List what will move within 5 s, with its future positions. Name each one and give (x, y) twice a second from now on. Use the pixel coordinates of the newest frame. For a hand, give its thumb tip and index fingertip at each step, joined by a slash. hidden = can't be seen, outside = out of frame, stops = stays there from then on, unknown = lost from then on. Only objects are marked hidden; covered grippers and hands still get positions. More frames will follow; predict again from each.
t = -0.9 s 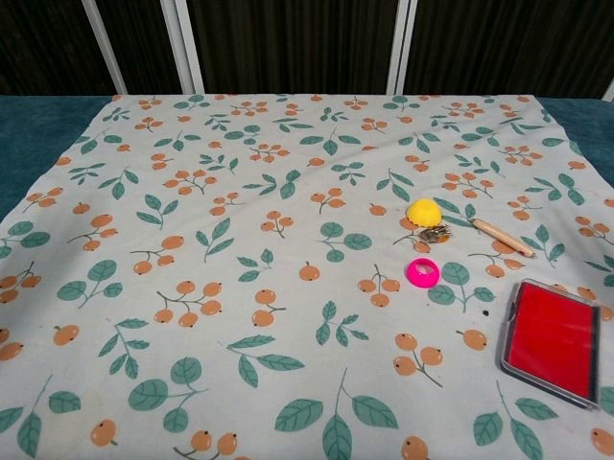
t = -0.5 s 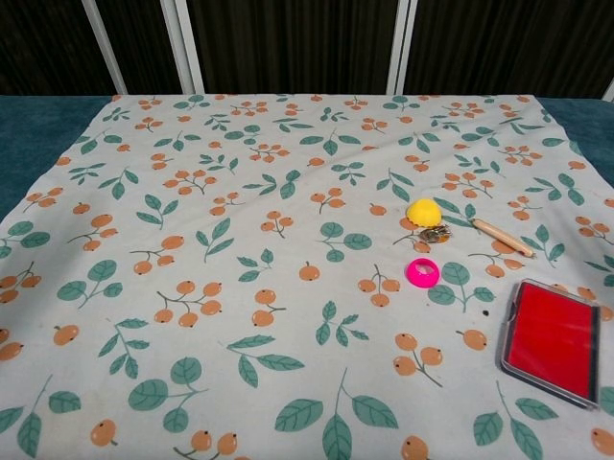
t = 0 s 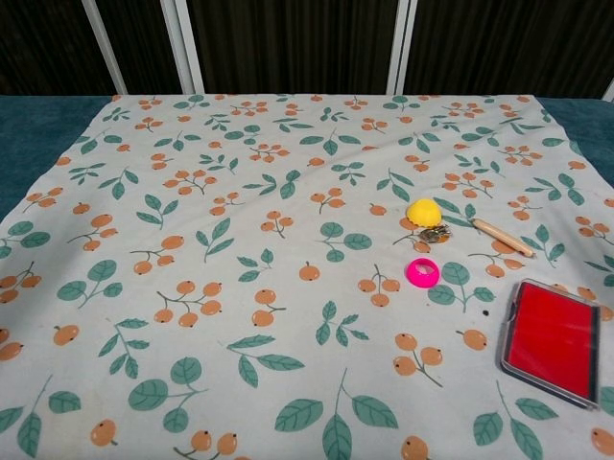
small metal clip: (435, 234) (435, 234) (435, 234) (435, 234) (435, 234) (435, 234) (437, 236) (436, 239) (434, 241) (435, 226) (451, 179)
robot hand: outside (578, 214)/(541, 157) (513, 228)/(483, 179) (443, 244)/(424, 207) (441, 246)/(425, 213) (438, 246)/(424, 217) (443, 248)/(432, 226) (442, 247)/(435, 232) (440, 245)/(435, 234) (442, 231)/(436, 221) (458, 186)/(450, 174)

